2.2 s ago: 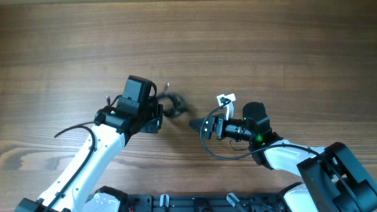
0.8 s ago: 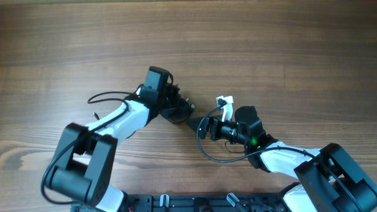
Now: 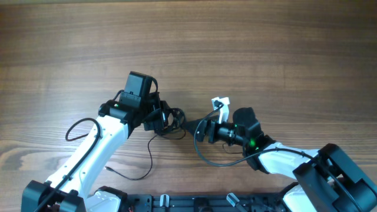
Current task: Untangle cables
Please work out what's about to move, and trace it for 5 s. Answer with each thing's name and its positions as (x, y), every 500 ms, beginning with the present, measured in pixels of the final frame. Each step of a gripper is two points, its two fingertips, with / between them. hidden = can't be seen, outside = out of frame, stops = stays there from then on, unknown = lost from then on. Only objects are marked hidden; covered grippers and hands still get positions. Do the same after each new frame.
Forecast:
tangled black cable bundle: (169, 124) (184, 121) (171, 124) (162, 120) (159, 105) (146, 96) (157, 111) (163, 117) (166, 120) (169, 122) (170, 117)
robot's left gripper: (170, 111)/(170, 111) (190, 108)/(190, 108) (173, 117)/(173, 117) (167, 110)/(167, 110) (166, 99)/(166, 99) (149, 82)/(149, 82) (162, 102)/(162, 102) (161, 119)/(171, 92) (147, 130)/(159, 116) (156, 140)/(162, 131) (157, 133)/(160, 127)
robot's right gripper: (185, 124)/(198, 121) (193, 118)/(210, 124) (213, 100)/(227, 113) (225, 92)/(229, 112) (232, 90)/(225, 114) (232, 90)/(225, 114) (232, 90)/(225, 114) (233, 91)/(225, 114) (229, 93)/(223, 118) (228, 96)/(222, 121) (217, 98)/(221, 121)

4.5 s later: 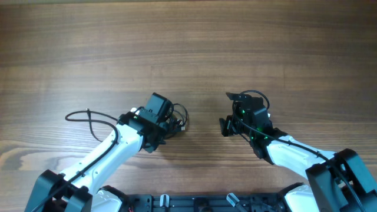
tangled black cable bundle: (169, 122) (170, 117) (171, 113) (172, 109) (166, 109) (173, 113) (181, 118) (189, 122) (191, 121) (189, 120) (184, 118)
robot's left gripper: (156, 139)/(162, 131) (157, 134)/(161, 127) (154, 131)/(156, 124) (162, 122)/(163, 118) (159, 116)/(159, 116) (171, 116)/(171, 116) (184, 123)/(184, 123) (169, 109)/(169, 109) (162, 128)/(178, 116) (174, 121)/(182, 117) (187, 106)/(187, 106)
robot's right gripper: (228, 96)/(222, 120) (219, 98)/(221, 121) (212, 101)/(221, 120) (212, 101)/(221, 120) (200, 105)/(213, 113) (191, 120)/(201, 120) (197, 119)/(198, 119) (197, 120)/(198, 120) (199, 118)/(200, 118) stops

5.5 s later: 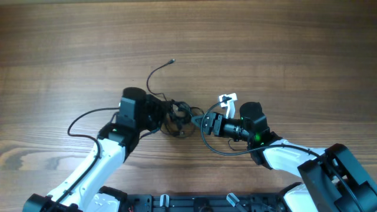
tangled black cable bundle: (178, 115) (182, 116) (184, 116) (181, 114) (186, 110) (187, 108) (186, 105) (191, 108) (193, 109) stops
robot's left gripper: (169, 104)/(169, 104) (185, 105)/(185, 105) (178, 103)/(178, 103) (171, 104)/(171, 103) (180, 102)/(180, 102) (179, 99)/(179, 99) (180, 96)/(180, 96) (186, 99)/(186, 99) (190, 100)/(190, 100) (196, 99)/(196, 99) (198, 95)/(198, 95)
robot's right gripper: (193, 119)/(201, 121) (194, 127)/(195, 128) (198, 125)/(198, 126) (192, 118)/(197, 122) (196, 125)/(196, 126) (197, 120)/(200, 124) (198, 113)/(203, 119) (202, 116)/(205, 121) (201, 118)/(203, 122) (196, 120)/(198, 125) (200, 116)/(202, 120)

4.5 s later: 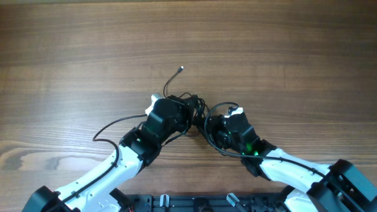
tangled black cable bundle: (194, 110) (195, 108) (196, 107) (197, 104) (184, 106) (191, 105) (199, 104) (206, 109) (204, 111) (198, 113) (198, 114)
robot's left gripper: (196, 99)/(196, 99) (198, 95)/(198, 95) (192, 94)/(192, 93) (191, 92)/(191, 92) (176, 95)/(176, 94) (188, 95)/(188, 94) (201, 98)/(201, 97) (203, 111)/(204, 111) (197, 124)/(198, 124) (170, 112)/(185, 99) (184, 105)/(194, 106)
robot's right gripper: (196, 120)/(198, 125) (200, 116)/(202, 120) (208, 114)/(211, 118) (212, 114)/(216, 119) (203, 107)/(208, 114) (200, 108)/(204, 115) (209, 106)/(214, 113) (219, 100)/(224, 108) (233, 94)/(238, 102) (238, 98)/(244, 105) (239, 104)/(245, 112)

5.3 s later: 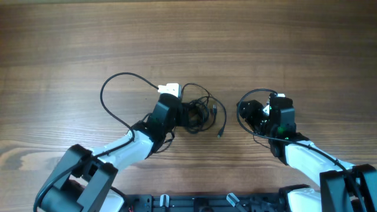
tangled black cable bundle: (198, 114) (197, 106) (187, 96) (180, 95) (181, 95) (182, 95) (187, 98) (195, 105) (194, 100) (192, 101) (194, 114)
robot's left gripper: (180, 104)/(190, 105) (186, 110)/(187, 110) (175, 97)/(175, 97) (171, 97)/(171, 97) (173, 92)/(173, 92) (173, 93)/(173, 93) (172, 96)/(172, 96) (184, 103)/(184, 103) (184, 103)/(184, 103) (184, 97)/(185, 97) (183, 102)/(183, 102)
robot's right gripper: (239, 104)/(245, 112) (238, 100)/(245, 107) (210, 109)/(217, 110) (185, 117)/(200, 114) (178, 119)/(186, 114) (184, 116)/(185, 116) (206, 100)/(206, 99) (225, 80)/(225, 80) (223, 85)/(223, 84) (198, 109)/(209, 104) (214, 99)/(230, 92)

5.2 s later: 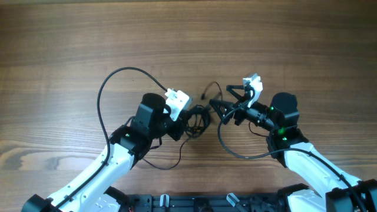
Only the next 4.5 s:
tangled black cable bundle: (196, 121) (199, 118) (203, 114) (205, 112) (204, 109) (199, 103) (199, 105) (200, 105) (201, 106) (202, 108)
robot's left gripper: (190, 114)/(191, 114) (197, 122)/(197, 122) (199, 109)/(203, 115) (190, 96)/(207, 107) (198, 104)/(199, 105) (184, 96)/(184, 96) (189, 101)/(189, 101) (190, 102)/(191, 102) (195, 105)/(195, 105) (192, 105)/(192, 105)
robot's right gripper: (211, 101)/(227, 87) (210, 116)/(217, 105) (209, 111)/(209, 111) (214, 99)/(215, 99) (209, 105)/(210, 104) (228, 92)/(238, 89) (220, 106)/(227, 97) (218, 106)/(226, 98) (217, 103)/(227, 96) (221, 101)/(234, 97)

